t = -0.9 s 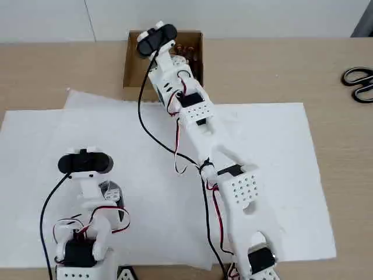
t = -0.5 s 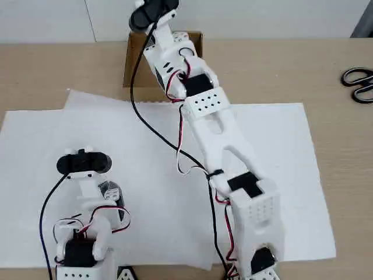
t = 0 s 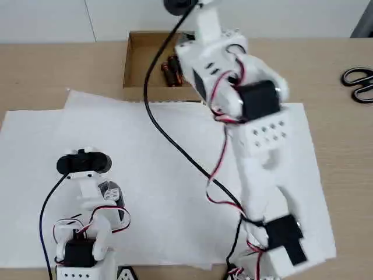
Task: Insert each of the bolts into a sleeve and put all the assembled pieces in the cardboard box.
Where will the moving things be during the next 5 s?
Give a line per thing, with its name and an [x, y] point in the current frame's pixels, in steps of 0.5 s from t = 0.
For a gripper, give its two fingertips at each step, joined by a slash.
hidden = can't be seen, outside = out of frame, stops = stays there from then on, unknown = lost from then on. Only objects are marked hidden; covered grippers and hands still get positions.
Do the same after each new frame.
right gripper: [181, 38]/[196, 35] [255, 86]/[272, 84] [258, 163]/[267, 164] [241, 184]/[248, 184] [238, 191]/[245, 190] stops

